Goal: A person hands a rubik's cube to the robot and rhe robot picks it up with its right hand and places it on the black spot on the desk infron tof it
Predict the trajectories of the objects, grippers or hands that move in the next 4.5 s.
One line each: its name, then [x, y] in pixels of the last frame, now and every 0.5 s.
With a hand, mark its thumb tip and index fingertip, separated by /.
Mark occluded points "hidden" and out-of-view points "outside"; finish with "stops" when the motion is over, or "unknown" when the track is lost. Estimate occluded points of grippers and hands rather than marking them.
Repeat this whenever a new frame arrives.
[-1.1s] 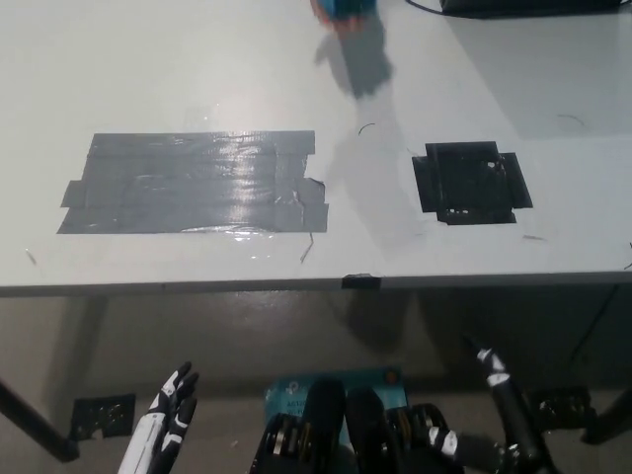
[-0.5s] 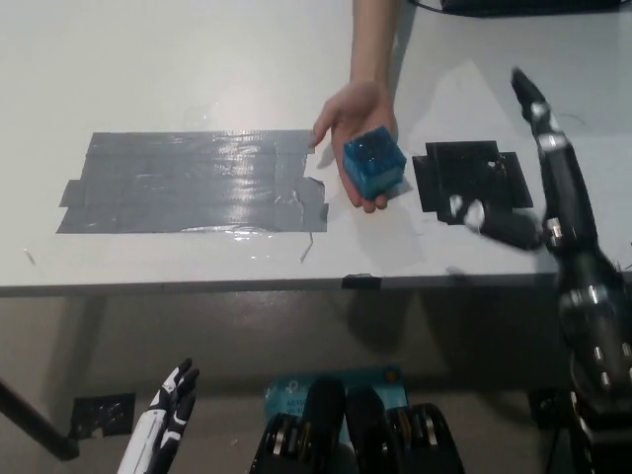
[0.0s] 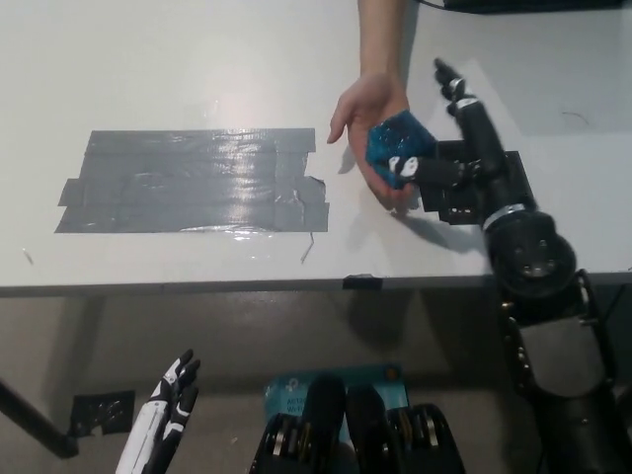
blue rubik's cube: [401, 149] [397, 147] [425, 135] [462, 117] [500, 105] [498, 139] [496, 150] [494, 151] [487, 152] [496, 151]
left robot hand: [195, 387]/[191, 350] [196, 381]/[192, 344] [197, 373]/[192, 337] [197, 366]/[193, 330] [198, 364]/[193, 326] [198, 355]/[193, 318] [201, 352]/[194, 314] [203, 354]/[194, 317] [209, 379]/[197, 342] [216, 400]/[202, 363]
right robot hand: [376, 164]/[437, 60] [362, 188]/[415, 104] [392, 168]/[446, 114] [430, 144]/[486, 108] [466, 130]/[528, 97] [478, 171]/[523, 101] [456, 119]/[509, 19] [464, 154]/[543, 47] [483, 375]/[535, 255] [437, 436]/[481, 338]
human hand: [330, 141]/[387, 206] [351, 130]/[381, 200] [396, 120]/[382, 194] outside outside outside outside outside outside outside

